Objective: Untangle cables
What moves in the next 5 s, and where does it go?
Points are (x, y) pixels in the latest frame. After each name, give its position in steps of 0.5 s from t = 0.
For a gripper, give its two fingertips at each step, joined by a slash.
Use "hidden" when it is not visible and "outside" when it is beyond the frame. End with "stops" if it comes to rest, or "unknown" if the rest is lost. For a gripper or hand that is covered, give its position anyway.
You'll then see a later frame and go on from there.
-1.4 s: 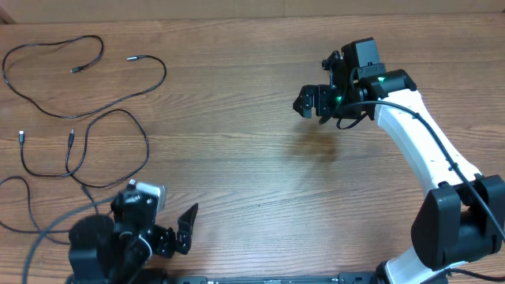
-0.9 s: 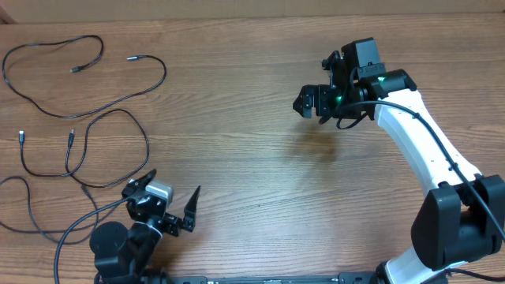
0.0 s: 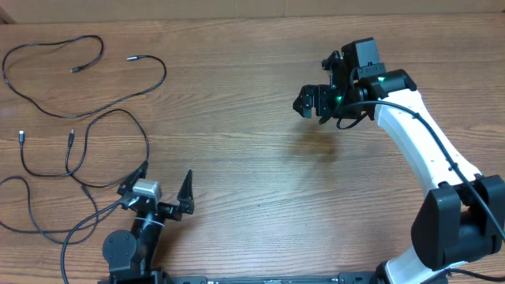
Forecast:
robot's left gripper: (149, 163)/(189, 170) (144, 162)/(186, 170) (136, 166)/(177, 165) (130, 167)/(173, 165) stops
robot's right gripper: (297, 107)/(330, 108) (297, 107)/(330, 108) (297, 107)/(330, 108) (297, 107)/(330, 108) (297, 107)/(330, 108) (297, 107)/(330, 108) (297, 107)/(330, 108) (305, 106)/(340, 106) (337, 110)/(376, 106) (375, 143)/(418, 142) (361, 158)/(402, 153)

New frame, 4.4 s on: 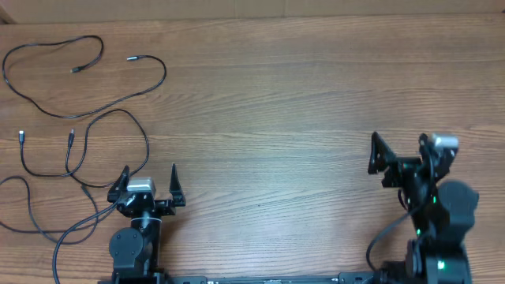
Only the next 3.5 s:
robot's right gripper: (376, 135)/(418, 136) (364, 155)/(404, 152) (358, 161)/(400, 153) (358, 162)/(400, 155) (363, 160)/(406, 155) stops

